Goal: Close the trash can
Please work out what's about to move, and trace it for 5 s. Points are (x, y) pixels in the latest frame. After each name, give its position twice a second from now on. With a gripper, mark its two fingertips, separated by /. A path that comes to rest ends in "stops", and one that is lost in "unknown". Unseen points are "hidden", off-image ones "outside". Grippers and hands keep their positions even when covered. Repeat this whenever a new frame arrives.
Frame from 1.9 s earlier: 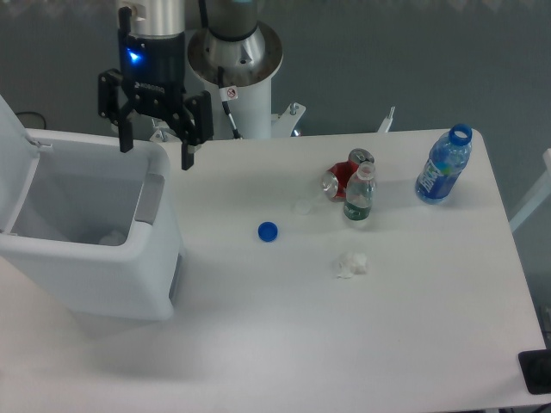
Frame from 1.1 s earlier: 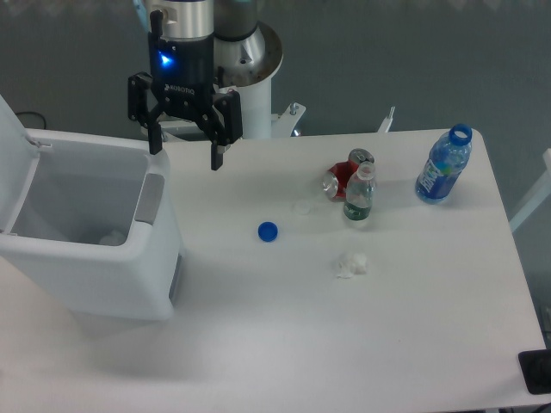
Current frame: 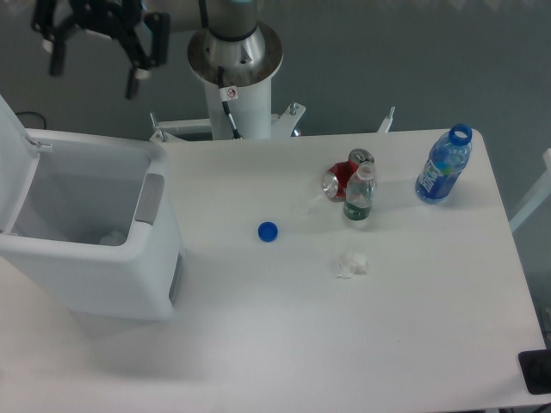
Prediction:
white trash can lid: (9, 162) (9, 162) (9, 162) (9, 162) (9, 162) (9, 162) (9, 161) (9, 161) (10, 158) (12, 153) (30, 161)
gripper: (127, 96)/(56, 74) (60, 65)/outside outside outside outside outside outside outside outside outside (5, 157)/outside

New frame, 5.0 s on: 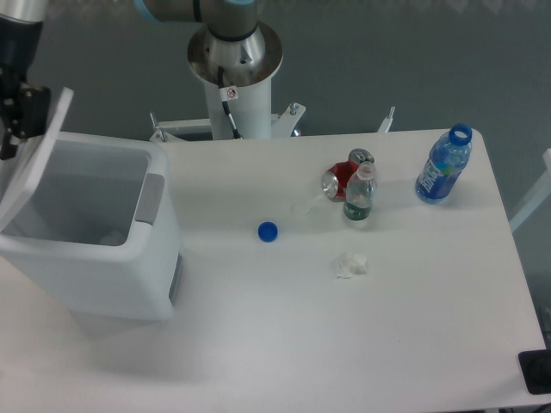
white trash can lid: (30, 161) (44, 171) (54, 178) (60, 182) (65, 185) (66, 188) stops
gripper: (5, 157)/outside (46, 167)/outside (73, 177)/(12, 149) (90, 183)/(30, 157) (101, 187)/(41, 163) (112, 192)/(54, 168) (116, 194)/(57, 170) (124, 197)/(66, 174) (127, 198)/(70, 175) stops

